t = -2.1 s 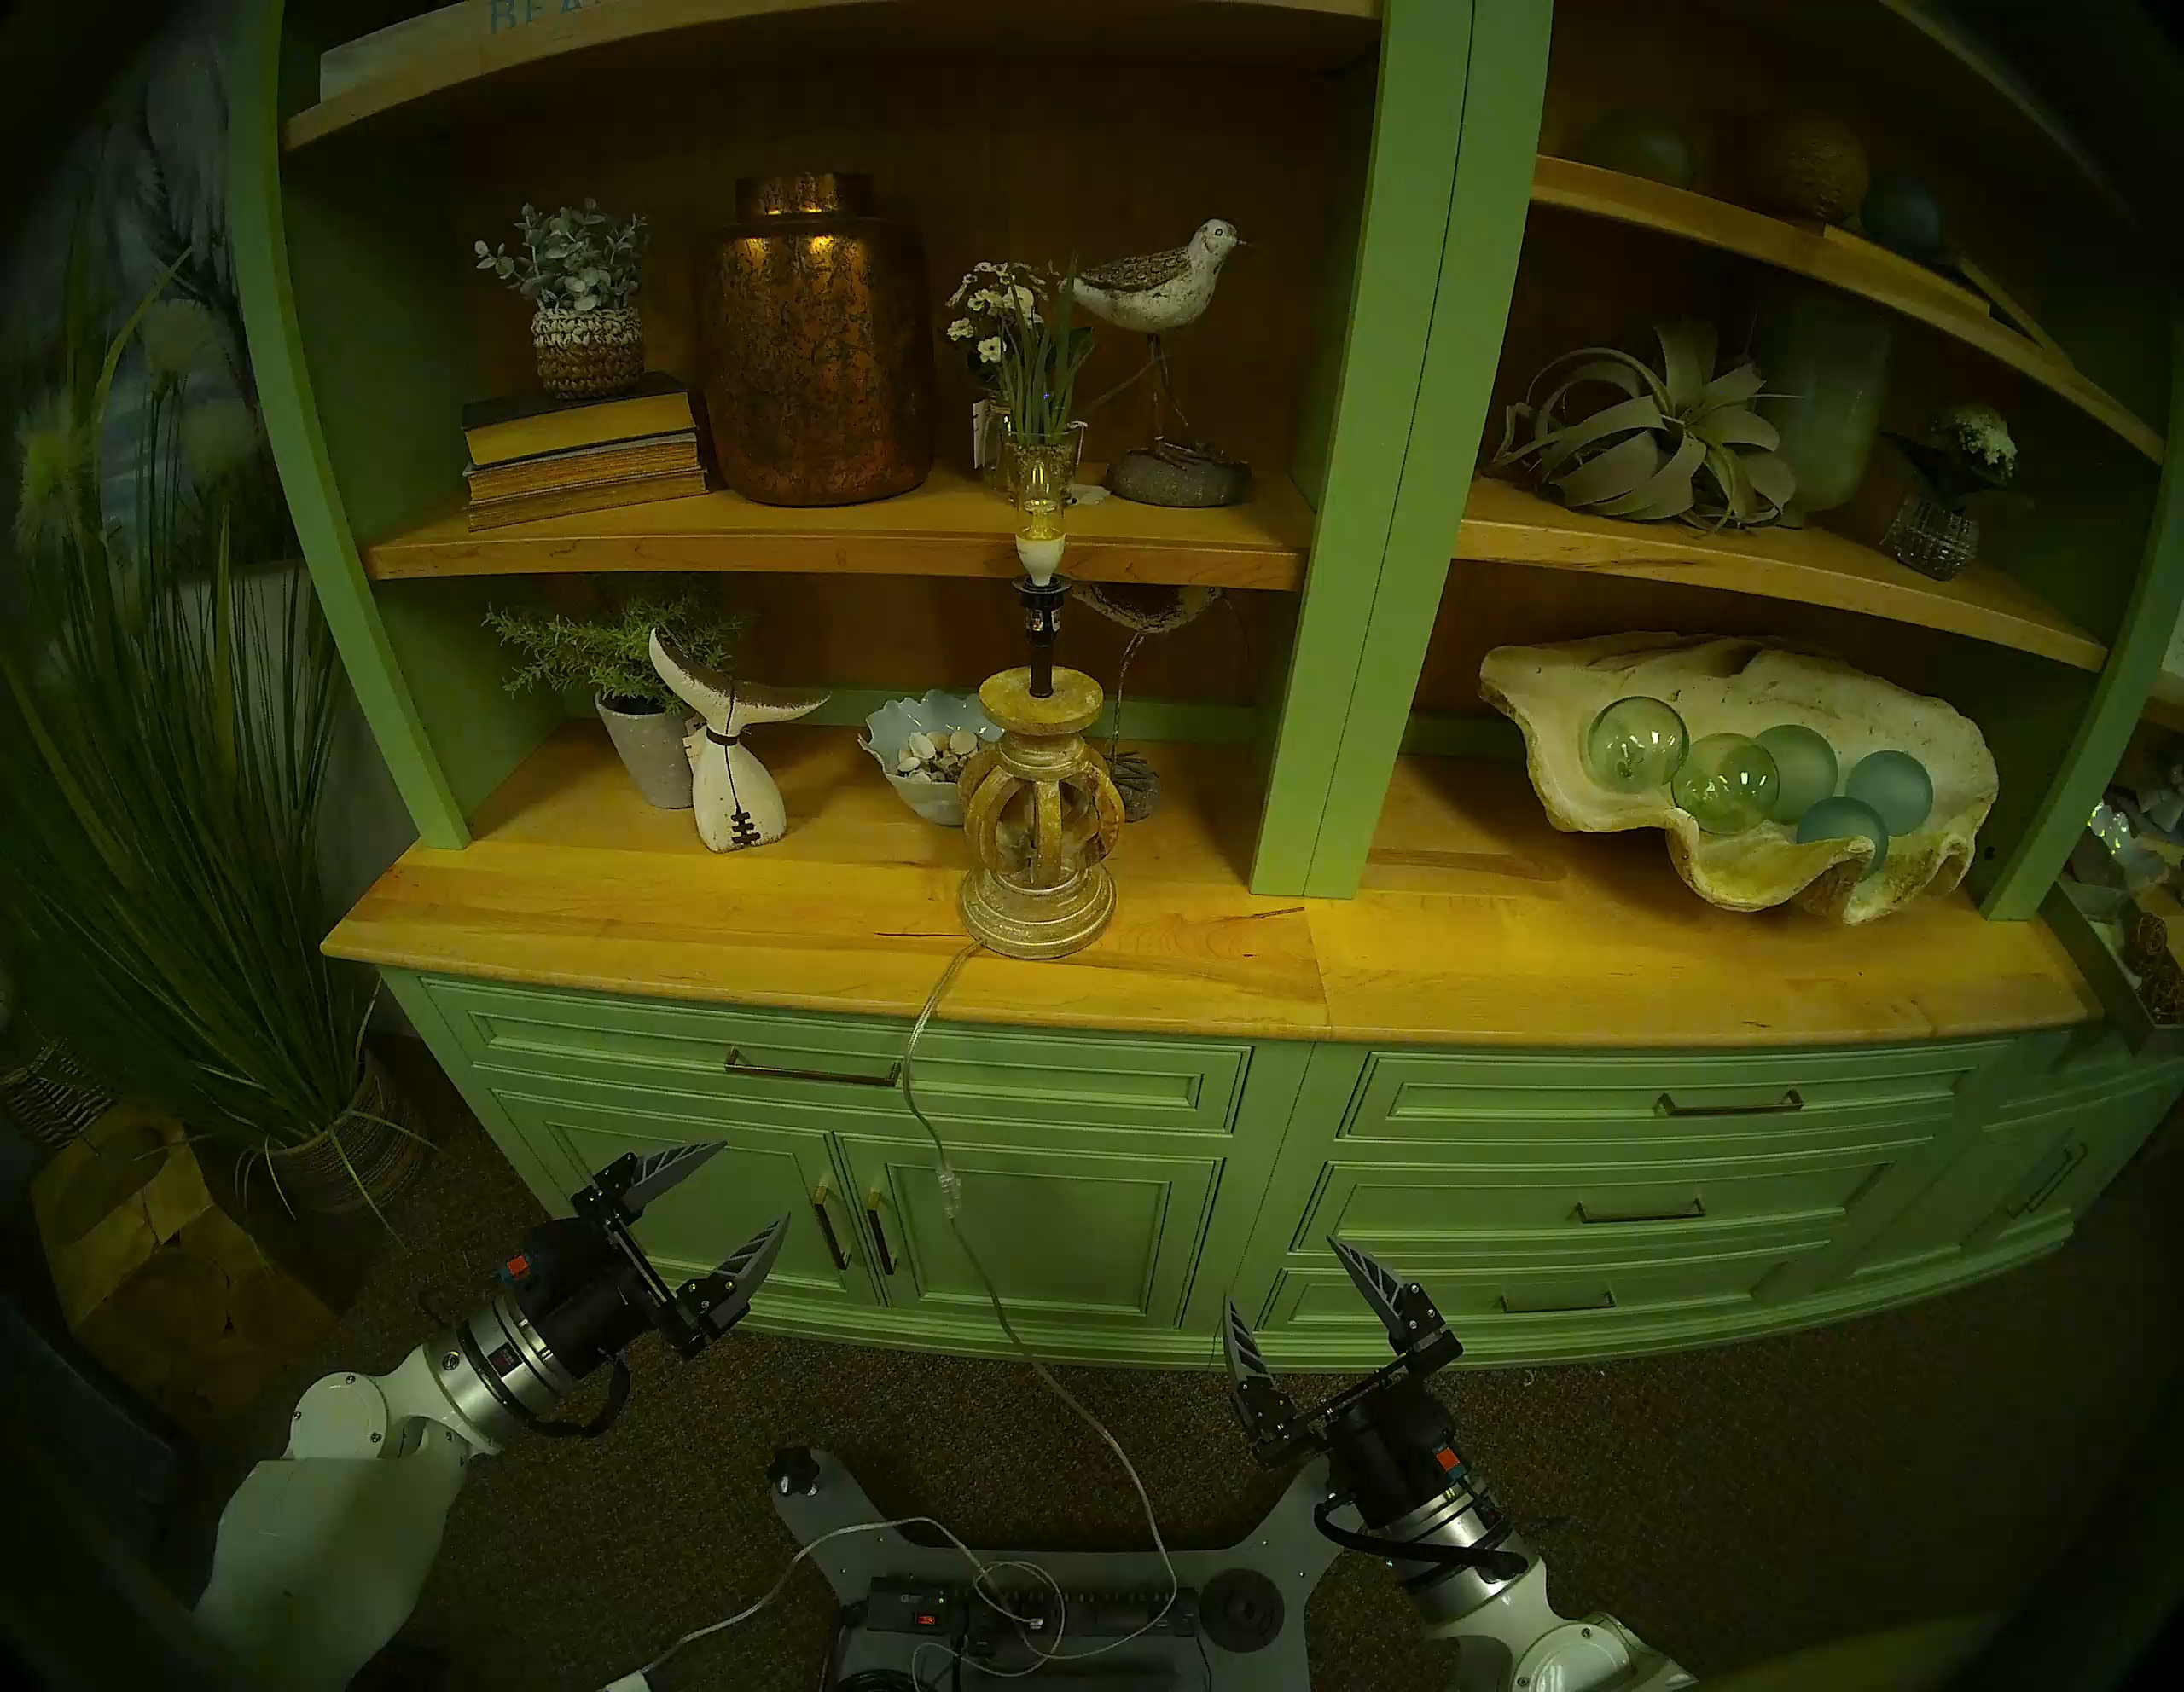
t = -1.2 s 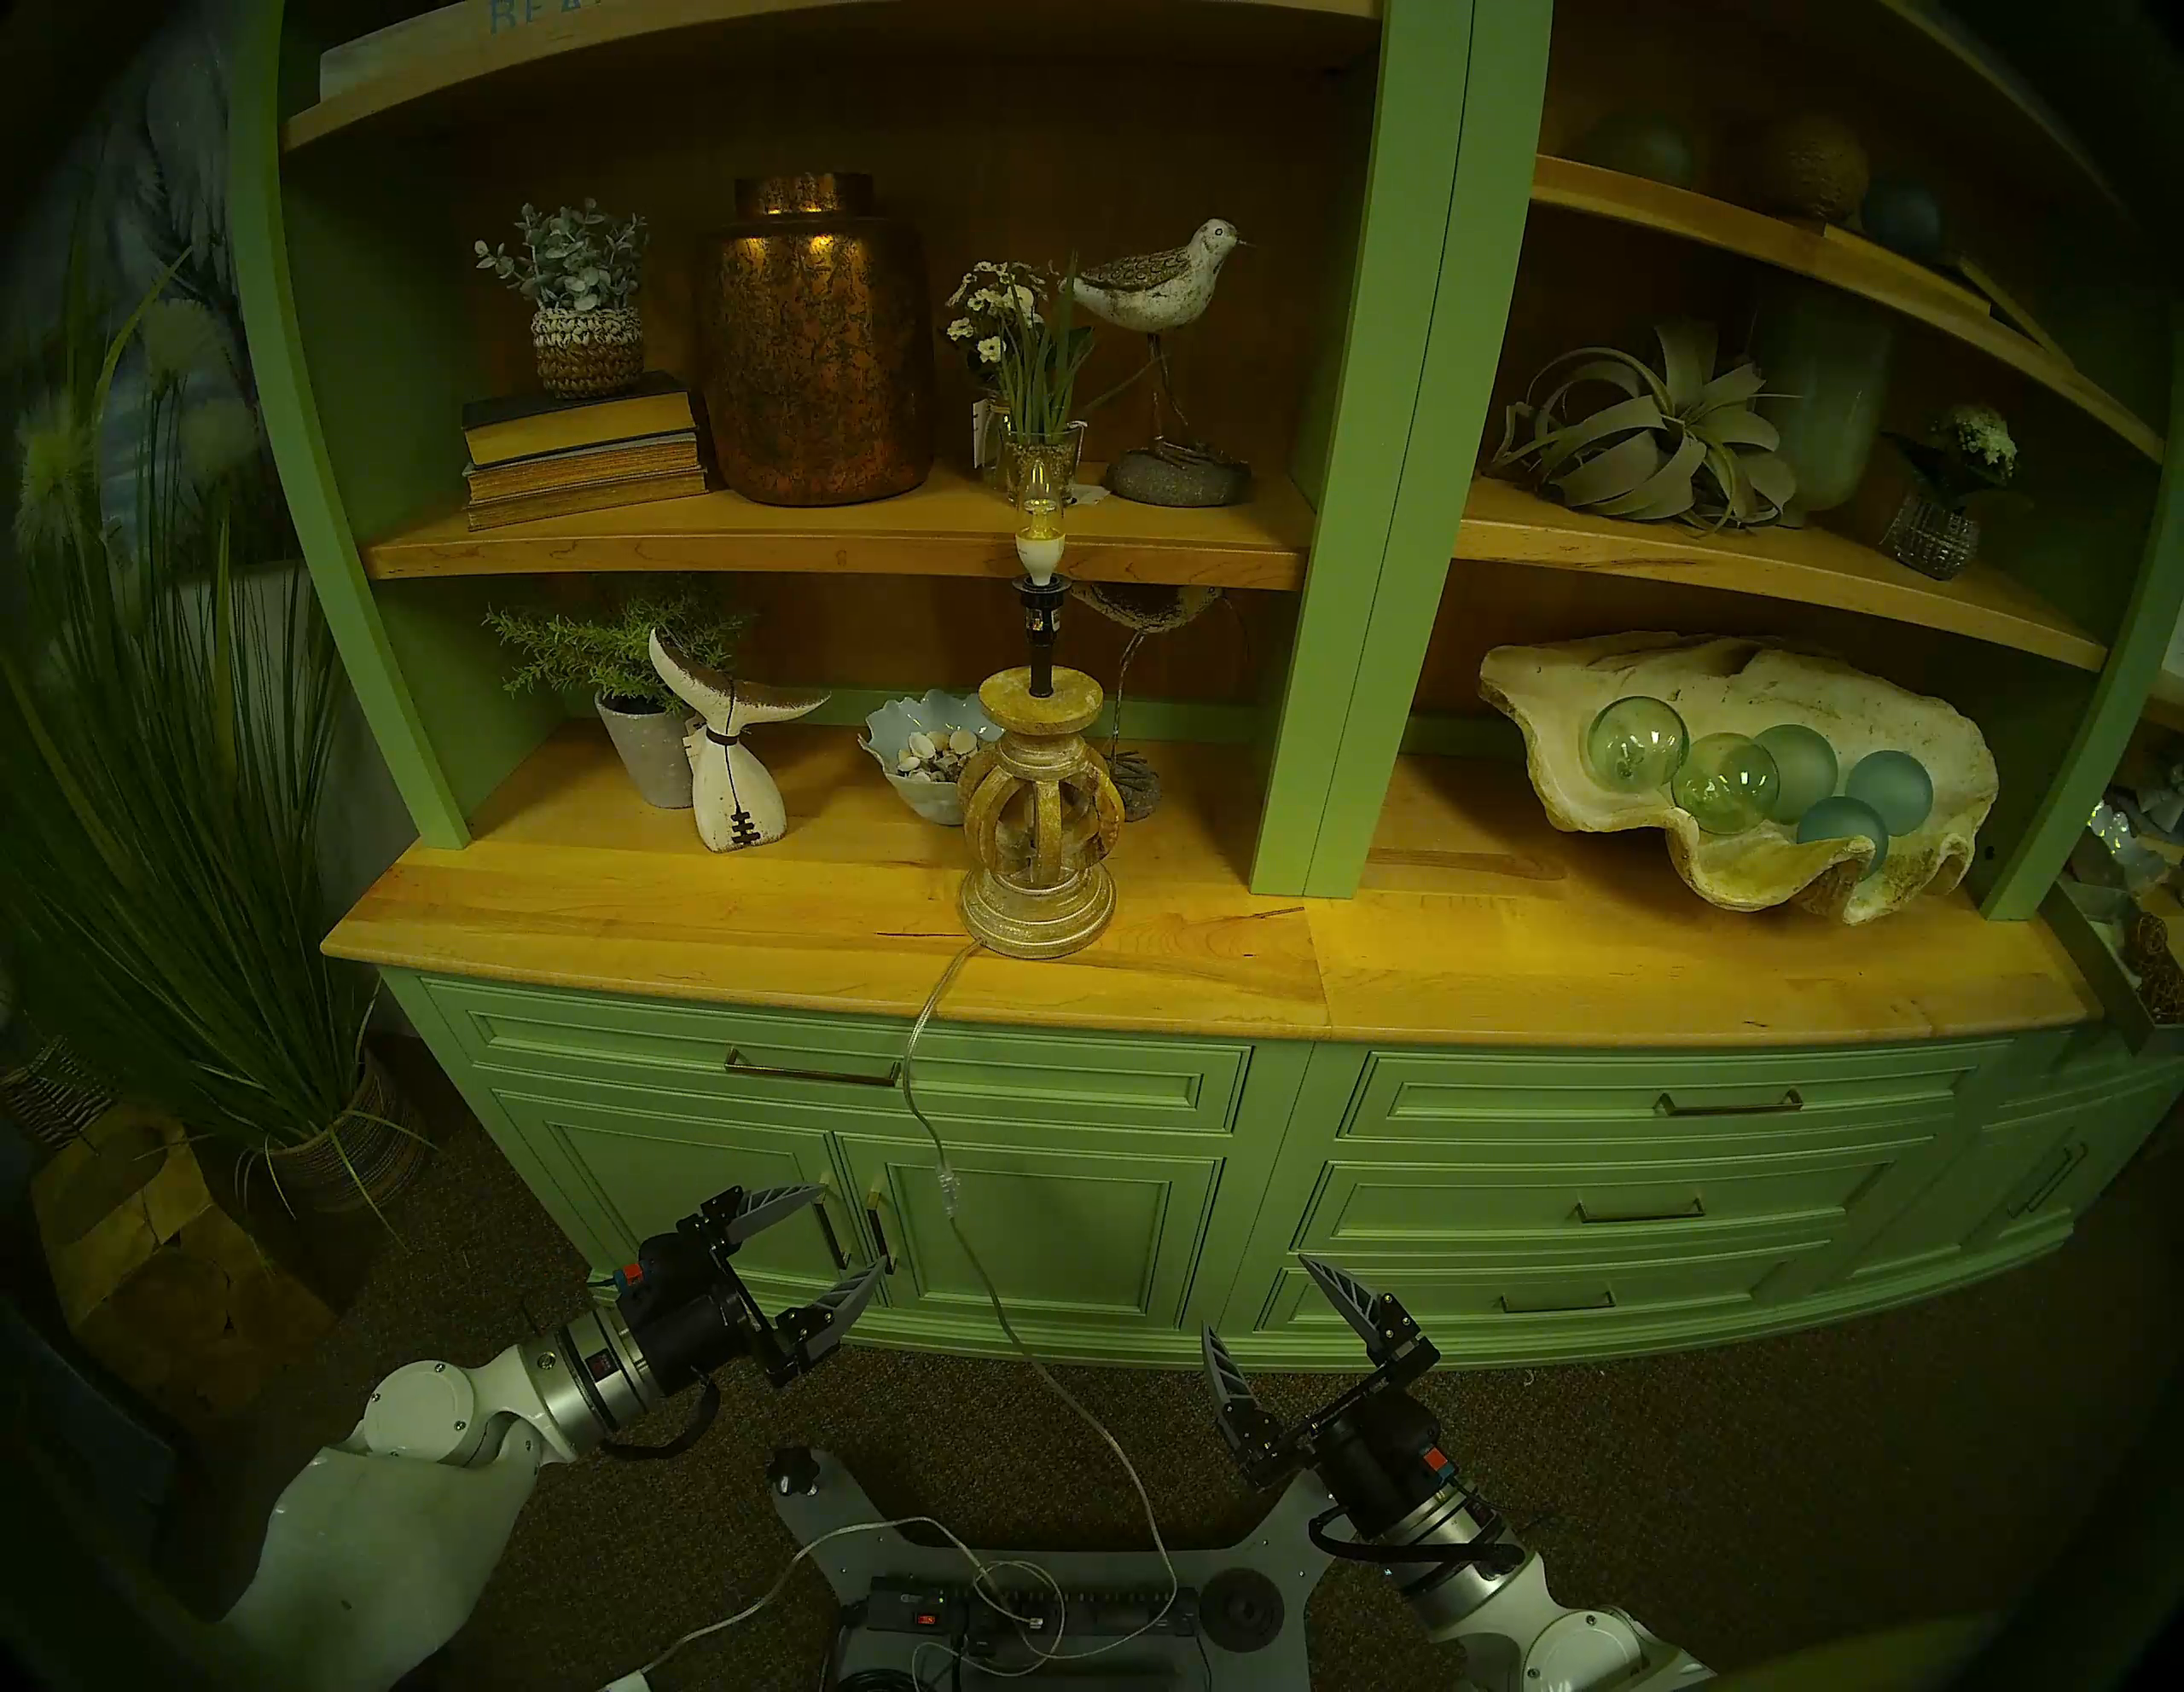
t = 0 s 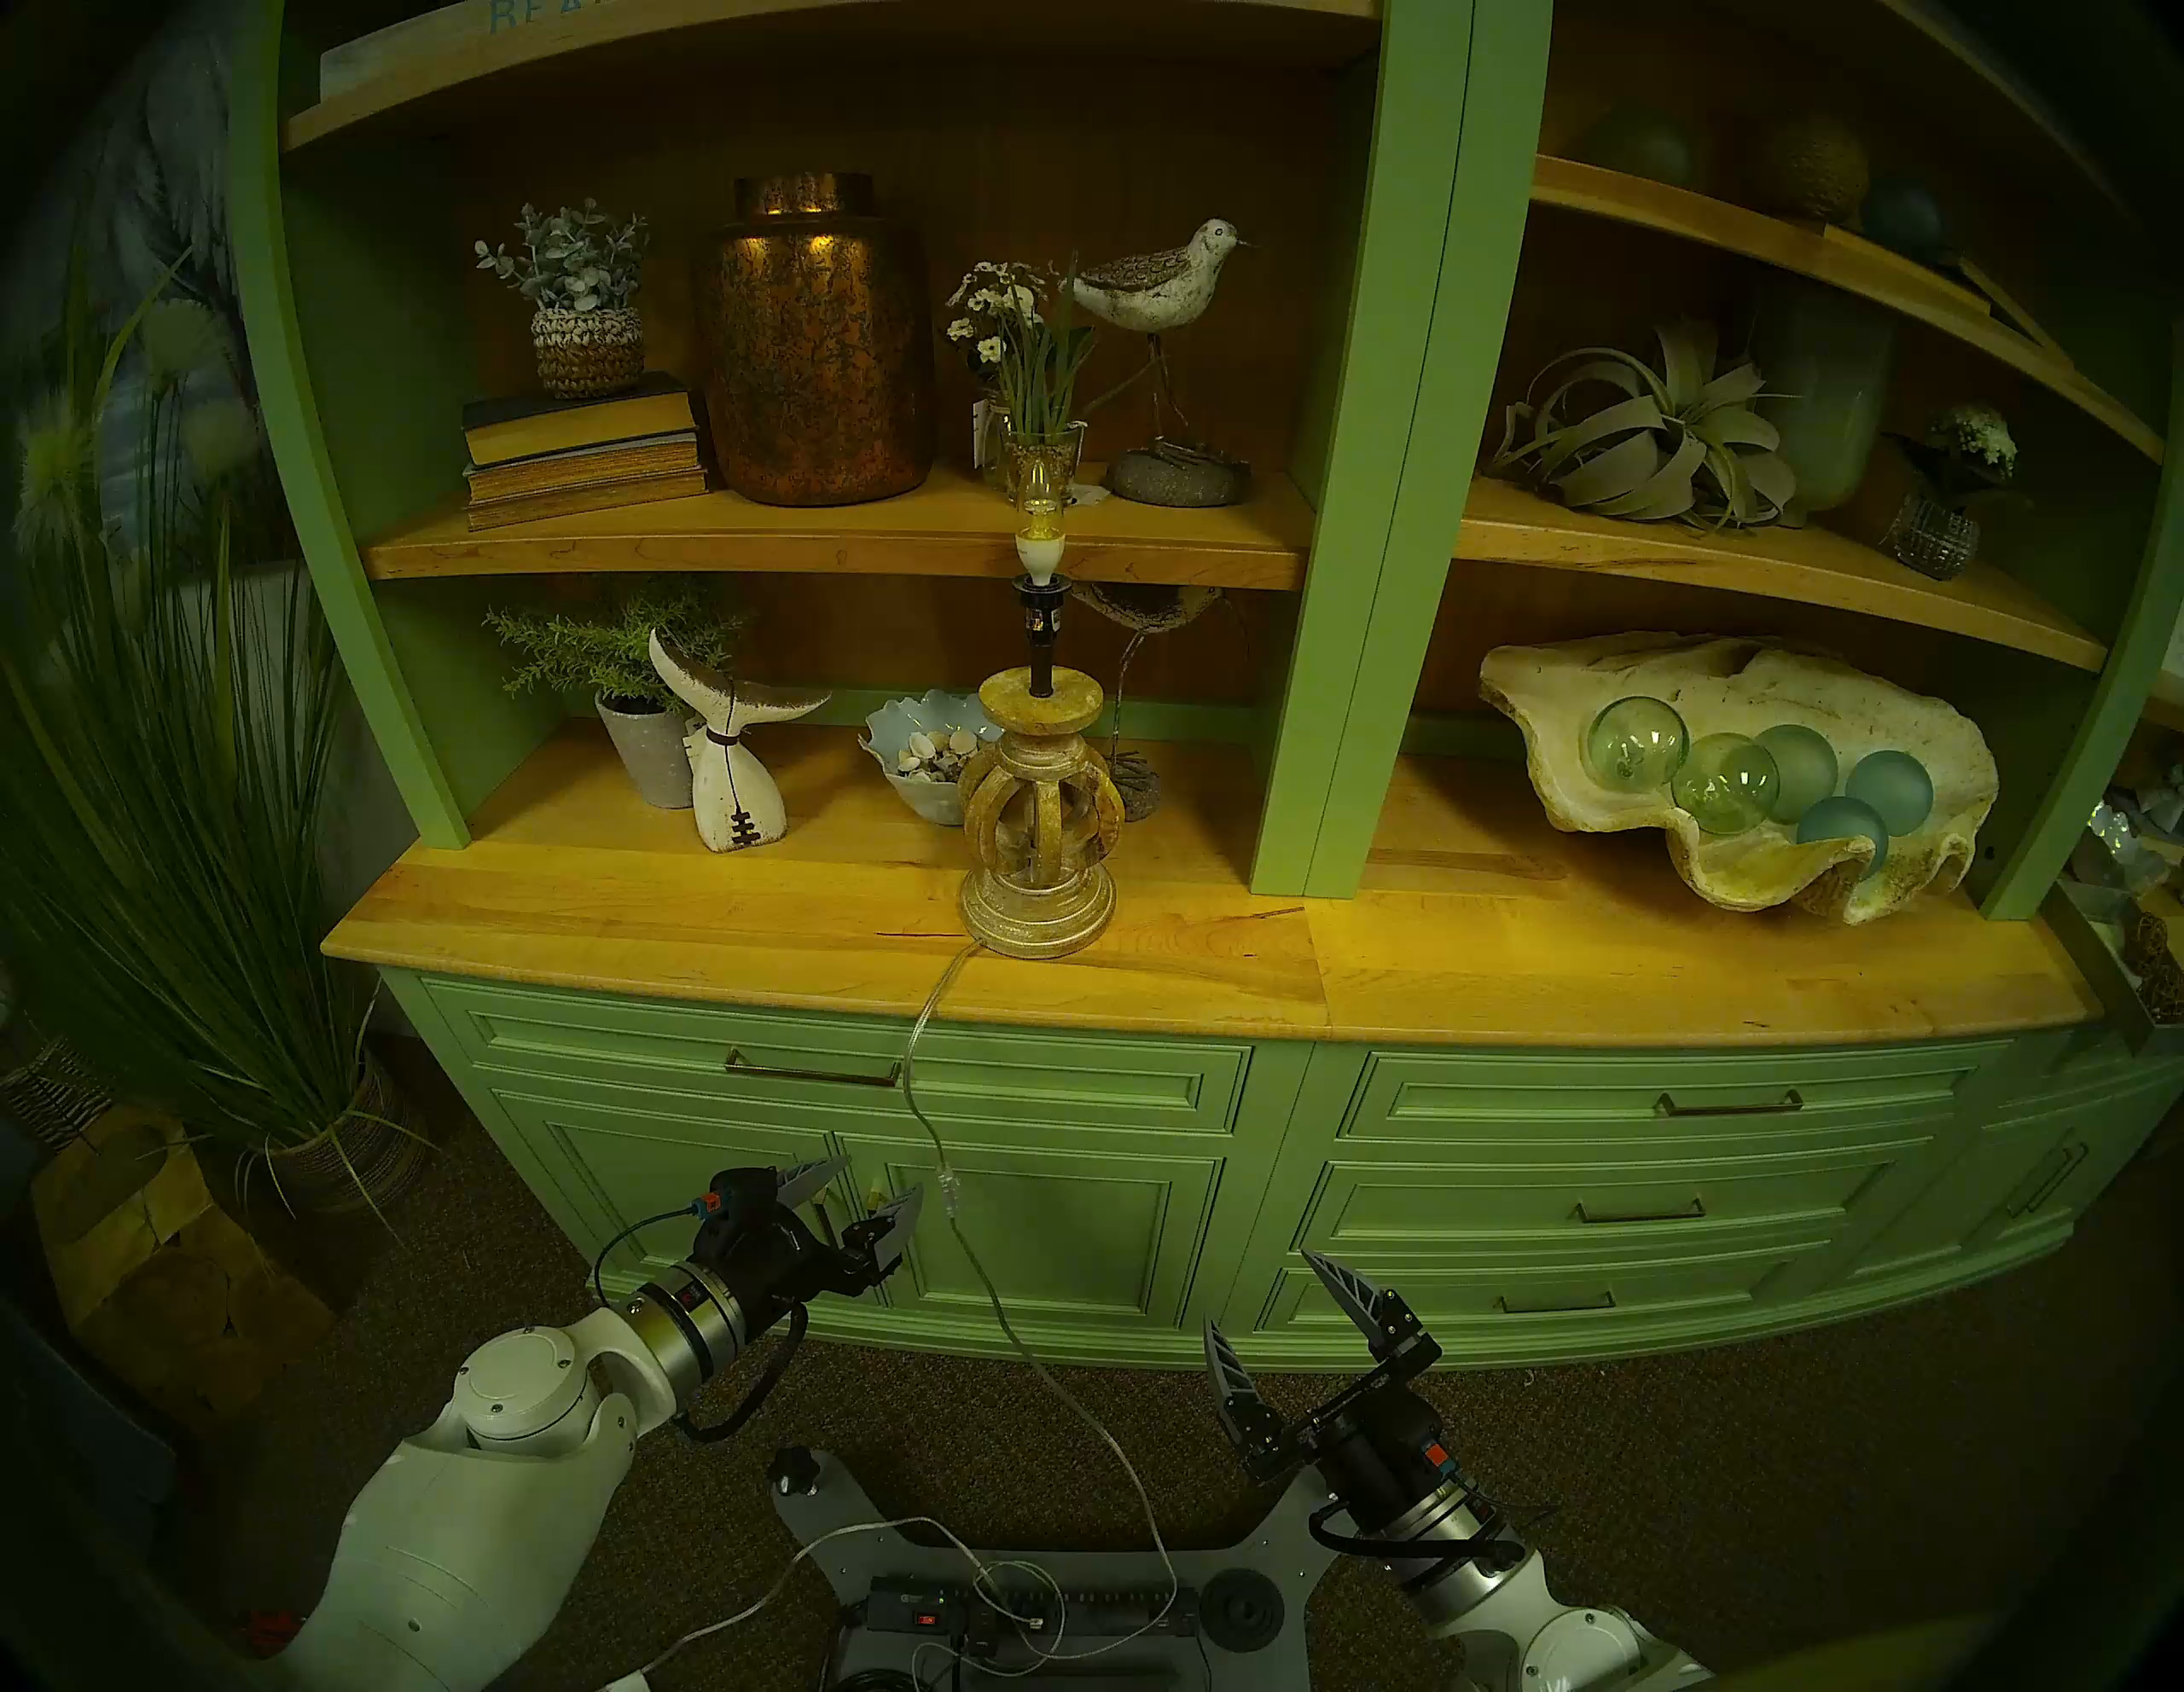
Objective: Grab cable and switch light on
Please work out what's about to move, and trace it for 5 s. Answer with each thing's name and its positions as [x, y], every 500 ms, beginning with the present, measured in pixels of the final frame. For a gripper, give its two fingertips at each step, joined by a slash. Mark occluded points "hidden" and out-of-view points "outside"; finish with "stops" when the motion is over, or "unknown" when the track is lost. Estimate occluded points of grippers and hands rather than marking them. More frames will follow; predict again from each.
lamp cable with inline switch: [986, 1286] [986, 1286] [986, 1286] [989, 1286] [990, 1286] [992, 1287] [988, 1289] [992, 1286] [989, 1286] [995, 1281] [1029, 1260]
robot's left gripper: [816, 1179]/[885, 1207] [868, 1168]/[935, 1197] [856, 1198]/[922, 1209] [882, 1179]/[947, 1188] [891, 1182]/[954, 1187] [912, 1170]/[973, 1175] [913, 1215]/[975, 1221] [895, 1162]/[958, 1176] [902, 1161]/[965, 1177] [905, 1171]/[968, 1184] [937, 1179]/[939, 1179]

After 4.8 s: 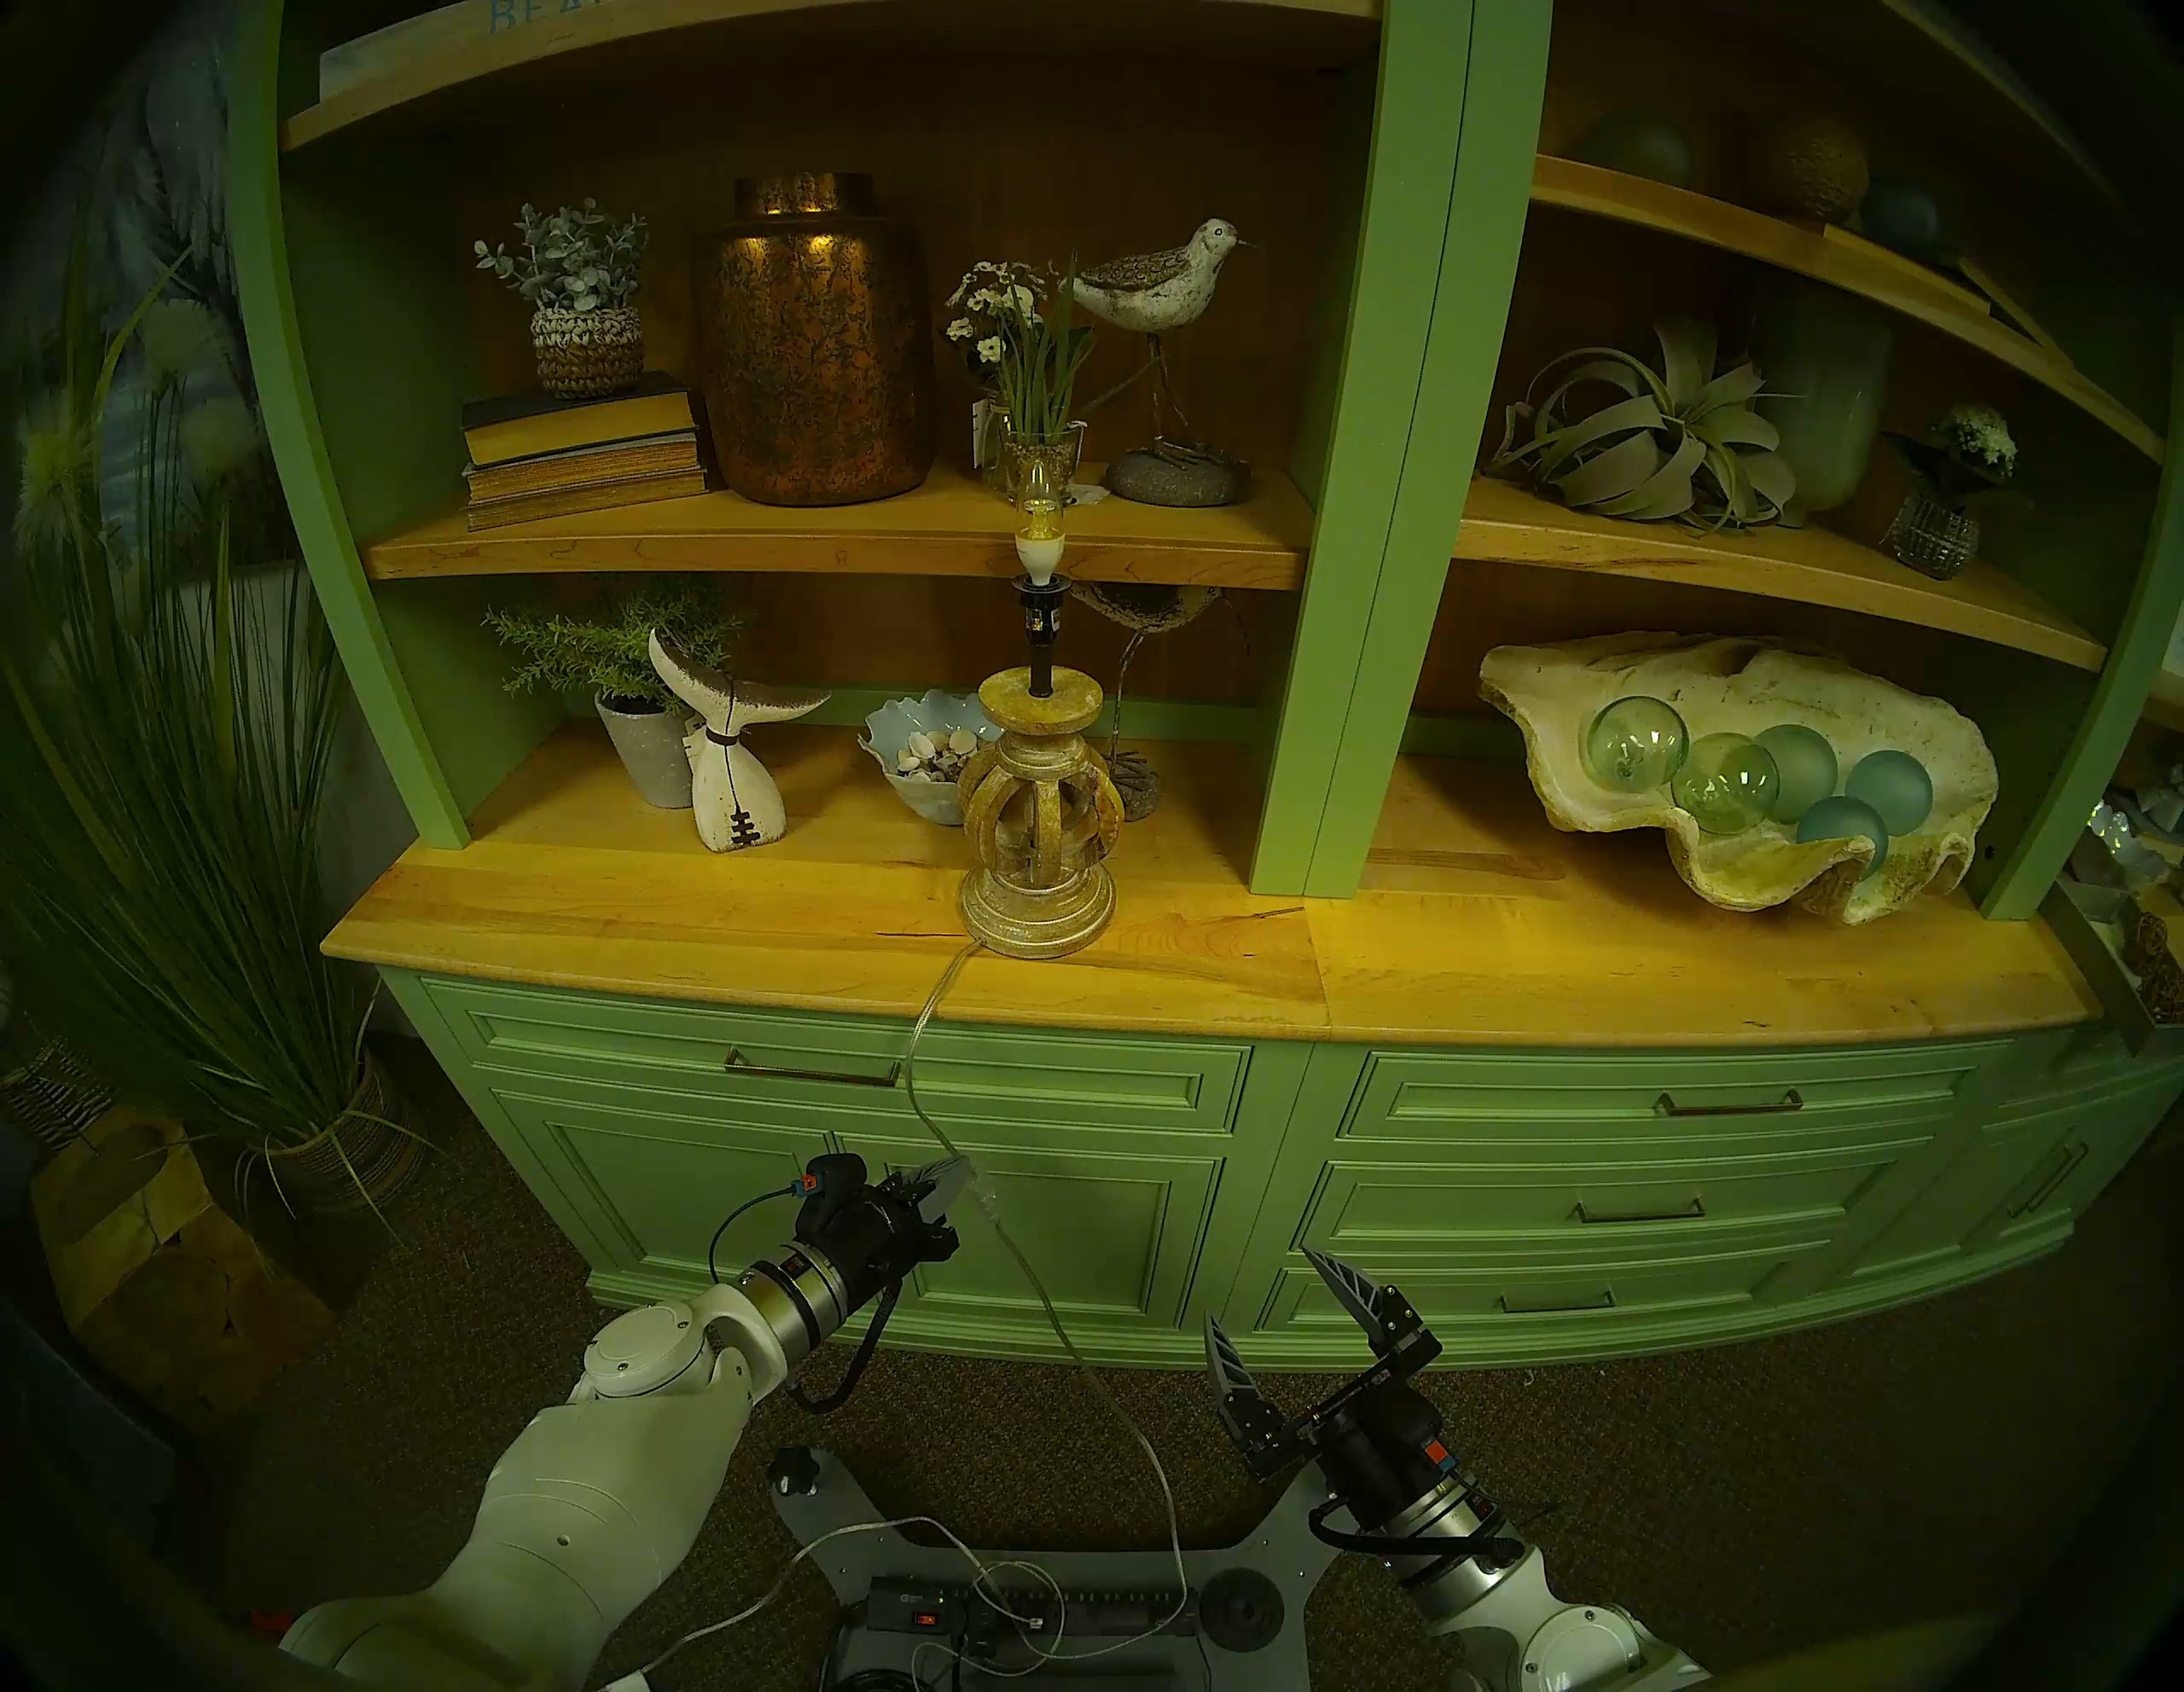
lamp cable with inline switch: [1020, 1266] [1041, 1252] [942, 1289] [942, 1255] [942, 1234] [944, 1221] [948, 1209] [951, 1196] [968, 1191] stops
robot's left gripper: [927, 1177]/[945, 1181] [956, 1179]/[958, 1180] [872, 1201]/[874, 1203] [835, 1148]/[836, 1150] [835, 1142]/[836, 1145] [836, 1097]/[837, 1100] [822, 1077]/[823, 1080] [826, 1043]/[827, 1046] [852, 1031]/[853, 1034] [839, 1045]/[840, 1049] [839, 1057]/[840, 1061]

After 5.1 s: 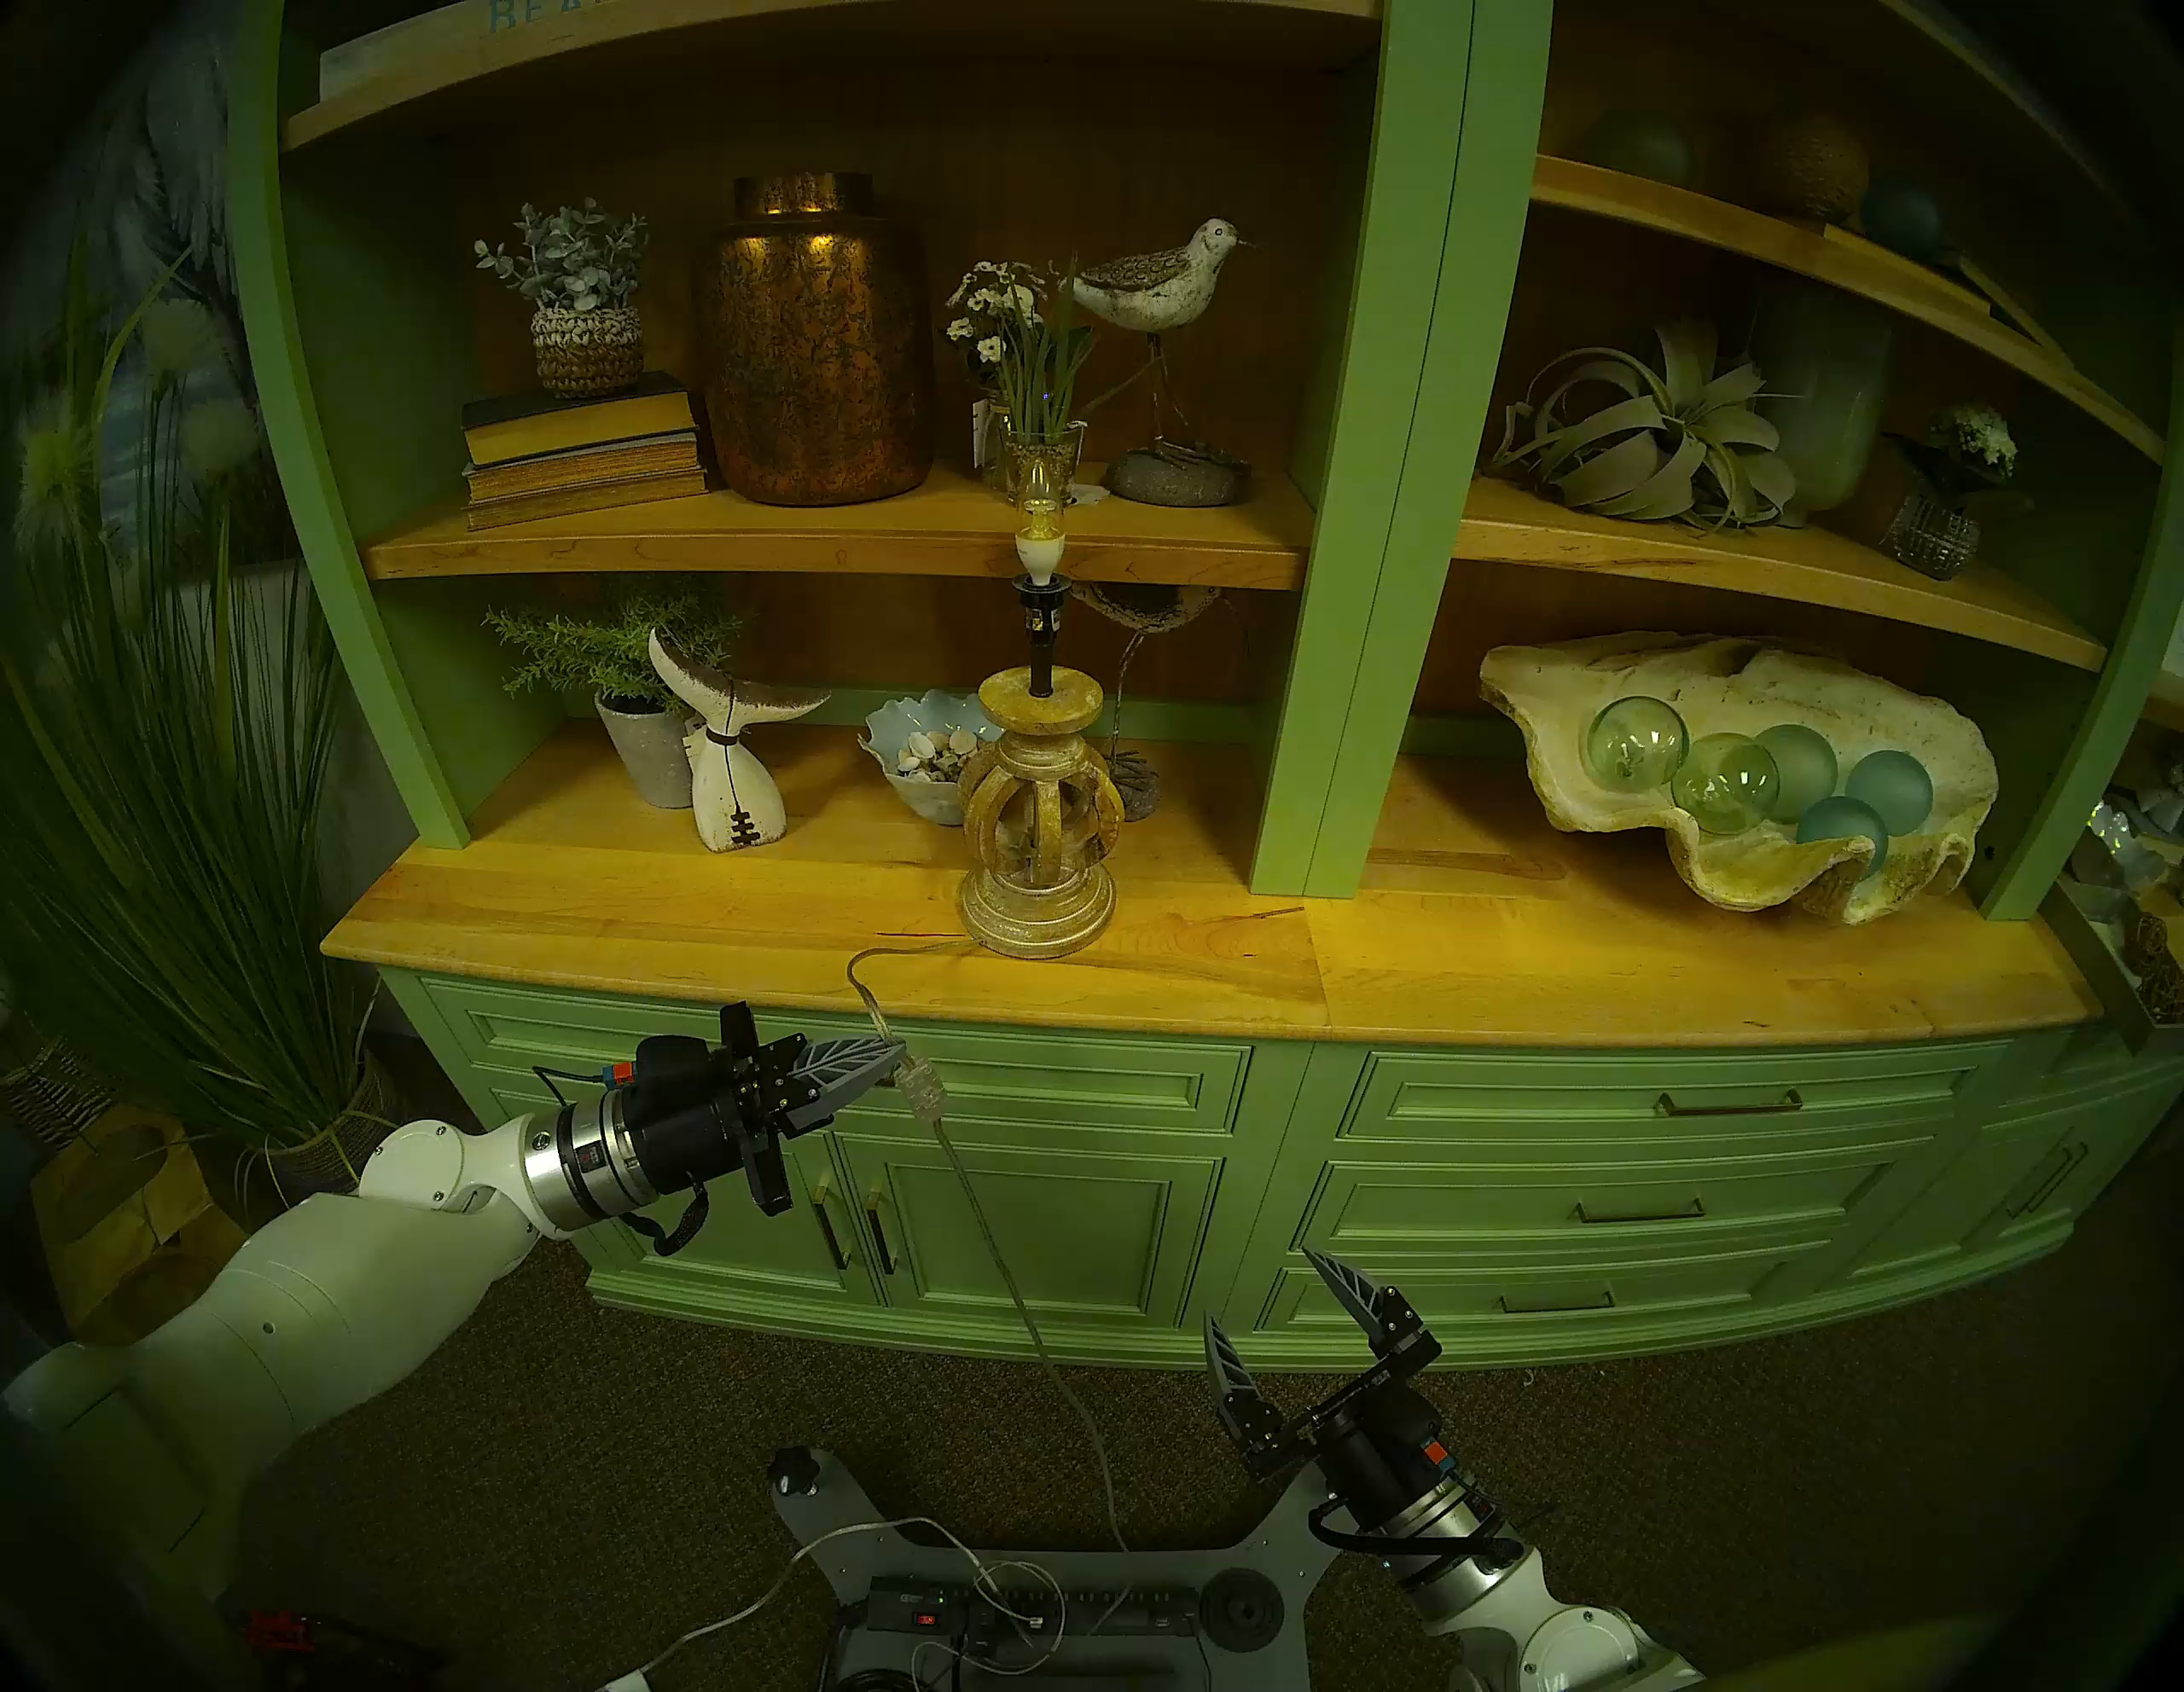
robot's right gripper: [1337, 1302]/[1246, 1364] [1337, 1302]/[1246, 1364] [1327, 1252]/[1234, 1314] [1219, 1171]/[1140, 1266] [1154, 1134]/[1103, 1251] [1087, 1123]/[1047, 1239] [1031, 1149]/[997, 1255] [1014, 1123]/[984, 1228] [1010, 1116]/[983, 1222] [1022, 1086]/[993, 1185] [992, 1043]/[965, 1140]

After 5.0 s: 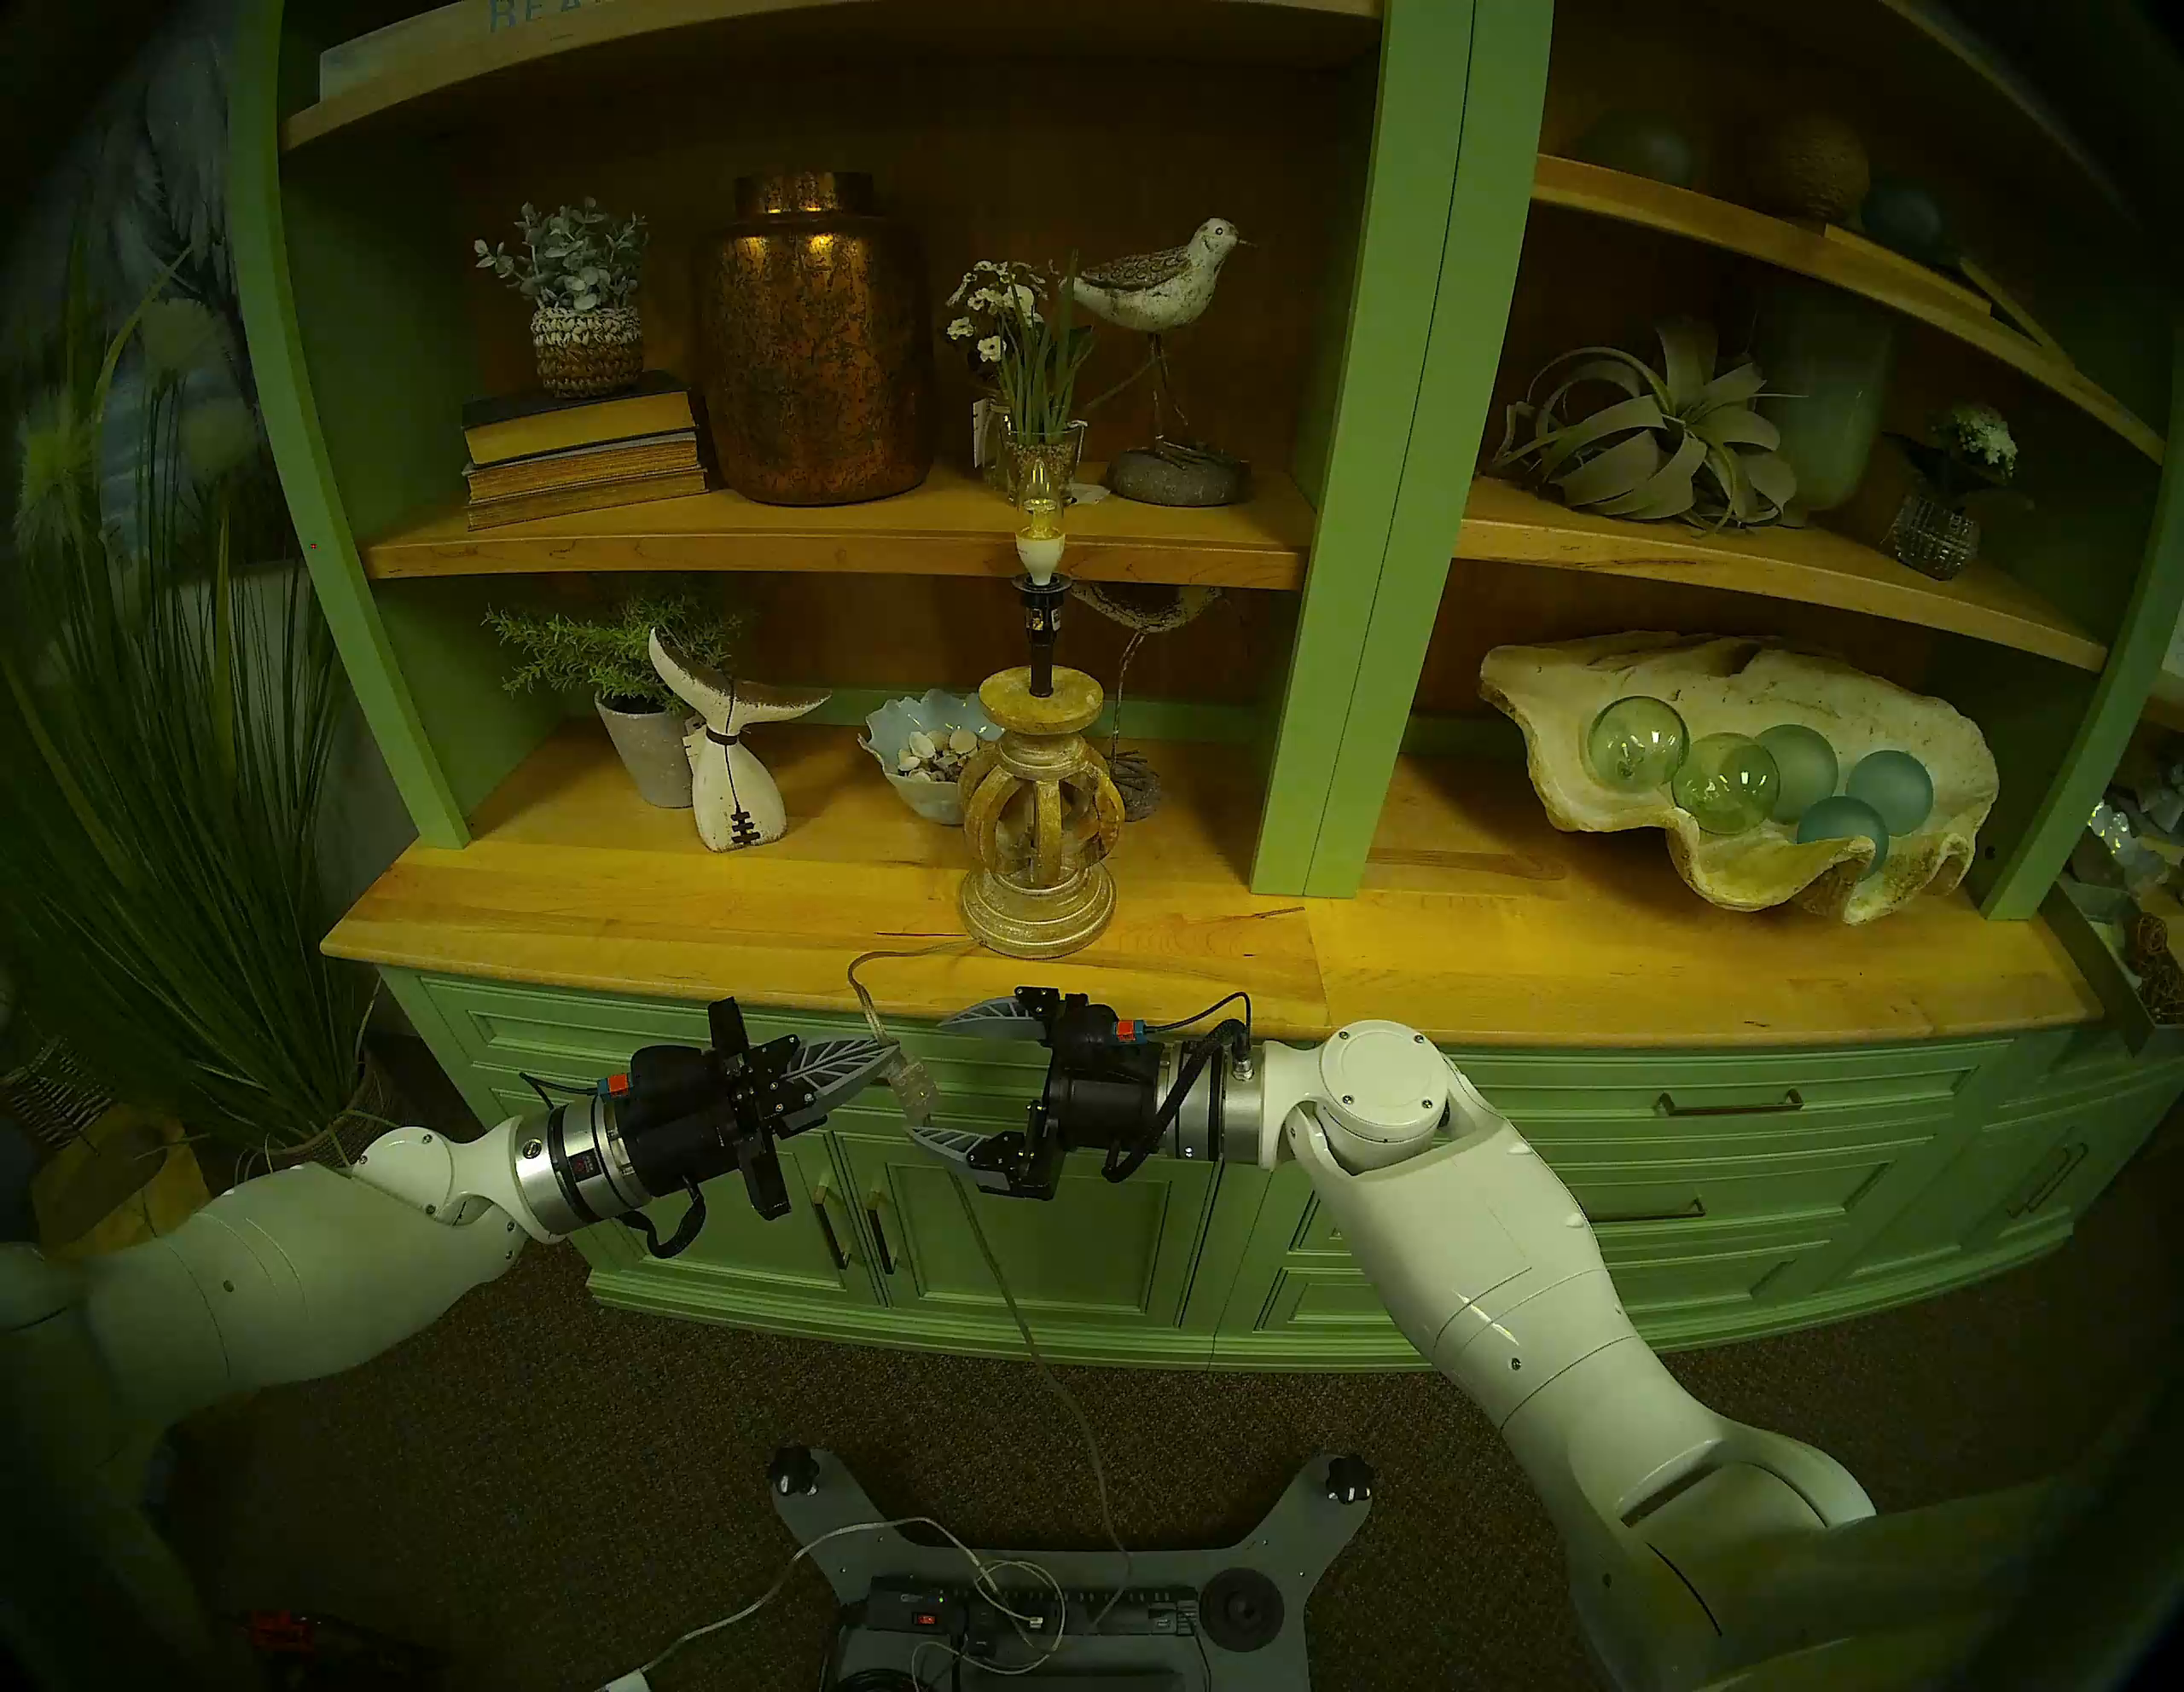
lamp cable with inline switch: [966, 1204] [969, 1204] [973, 1204] [970, 1208] [968, 1211] [965, 1215] [960, 1216] [955, 1218] [911, 1228] [935, 1225] [917, 1227]
robot's right gripper: [992, 1043]/[965, 1140] [982, 1079]/[973, 1163] [1022, 1092]/[1020, 1130] [986, 1041]/[986, 1138] [967, 1070]/[970, 1117] [970, 1066]/[978, 1155] [974, 1083]/[981, 1138] [970, 1078]/[981, 1170] [964, 1101]/[971, 1156] [952, 1089]/[963, 1181] [942, 1113]/[944, 1143]

